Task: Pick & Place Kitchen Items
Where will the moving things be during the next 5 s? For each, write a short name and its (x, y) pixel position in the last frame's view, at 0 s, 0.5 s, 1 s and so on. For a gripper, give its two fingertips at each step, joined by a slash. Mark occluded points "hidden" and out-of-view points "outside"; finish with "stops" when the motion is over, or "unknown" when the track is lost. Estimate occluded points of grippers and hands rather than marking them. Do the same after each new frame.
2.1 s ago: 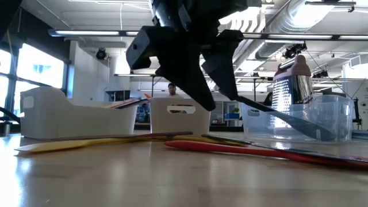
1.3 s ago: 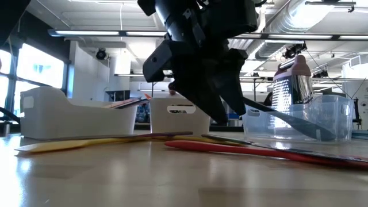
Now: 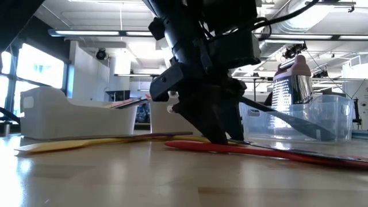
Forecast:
robot's left gripper: (234, 149)/(219, 157) (231, 158)/(215, 166) (227, 160)/(217, 165) (223, 173)/(221, 174) (226, 175)/(226, 175) (226, 180)/(226, 180) stops
robot's right gripper: outside outside outside outside outside outside outside/(364, 76) (335, 119)/(318, 114) (344, 144)/(323, 137) (338, 159)/(319, 154) (319, 160)/(309, 156)

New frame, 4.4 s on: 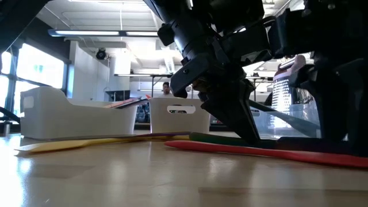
iridescent metal knife: (283, 144) (283, 143) (283, 142) (283, 142) (282, 142) (275, 136) (266, 126) (260, 119) (265, 118) (262, 107) (262, 90)
robot's left gripper: (229, 180)/(229, 180) (228, 181)/(228, 181) (227, 181)/(227, 181) (229, 181)/(228, 181) (232, 177)/(232, 177) (232, 170)/(232, 171) (234, 164)/(232, 165) (242, 146)/(241, 148) (243, 144)/(243, 144) (240, 129)/(240, 129) (242, 89)/(242, 89)
robot's right gripper: (338, 154)/(319, 148) (322, 160)/(311, 156) (313, 157)/(312, 157) (317, 158)/(317, 157) (321, 157)/(321, 157) (319, 150)/(319, 150) (311, 130)/(311, 130) (300, 117)/(300, 117) (301, 118)/(301, 118) (306, 102)/(306, 102) (308, 72)/(307, 72)

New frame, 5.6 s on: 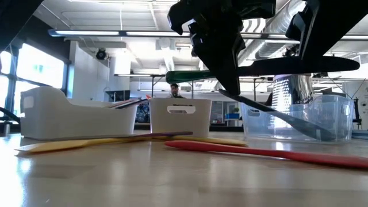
iridescent metal knife: (263, 69) (260, 70) (265, 44) (246, 55) (227, 67) hidden hidden hidden (83, 60) (84, 71) (84, 88)
robot's left gripper: (237, 89)/(237, 89) (236, 89)/(236, 89) (239, 83)/(239, 83) (232, 88)/(232, 88) (205, 95)/(205, 95) (155, 49)/(155, 49) outside outside (94, 52)/(94, 52) (90, 86)/(90, 86) (81, 109)/(81, 109)
robot's right gripper: (306, 67)/(302, 70) (309, 56)/(297, 70) outside/(315, 15) (358, 3)/(339, 24) outside outside outside outside outside outside outside

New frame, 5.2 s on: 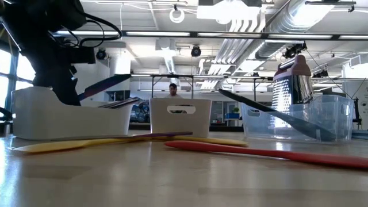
iridescent metal knife: (84, 95) (84, 95) (88, 100) (93, 107) (95, 110) stops
robot's left gripper: (82, 111)/(82, 111) (81, 113)/(81, 113) (81, 112)/(81, 114) (87, 104)/(87, 106) (85, 96)/(84, 98) (91, 66)/(89, 56) (135, 18)/outside (128, 21)/outside outside outside outside
robot's right gripper: outside outside outside outside outside outside outside outside outside (258, 100)/(251, 103) (331, 144)/(315, 145)

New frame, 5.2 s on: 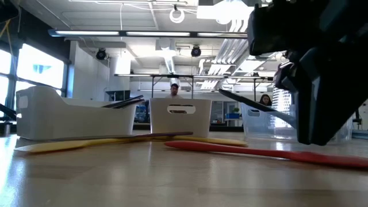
robot's right gripper: (315, 144)/(304, 144) (311, 160)/(305, 160) (321, 166)/(314, 166) (366, 193)/(349, 190) outside/(351, 194) (365, 196)/(339, 191) outside/(338, 202) outside/(337, 201) outside/(330, 198) outside/(325, 196) outside/(316, 195)

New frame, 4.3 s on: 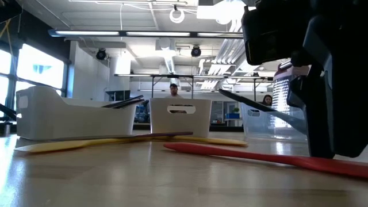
robot's right gripper: outside/(325, 196) outside/(323, 198) outside/(308, 191) (313, 203)/(304, 188) outside/(317, 200) outside/(317, 197) outside/(320, 194) outside/(330, 199) outside/(328, 201) outside/(330, 204) outside/(326, 203)

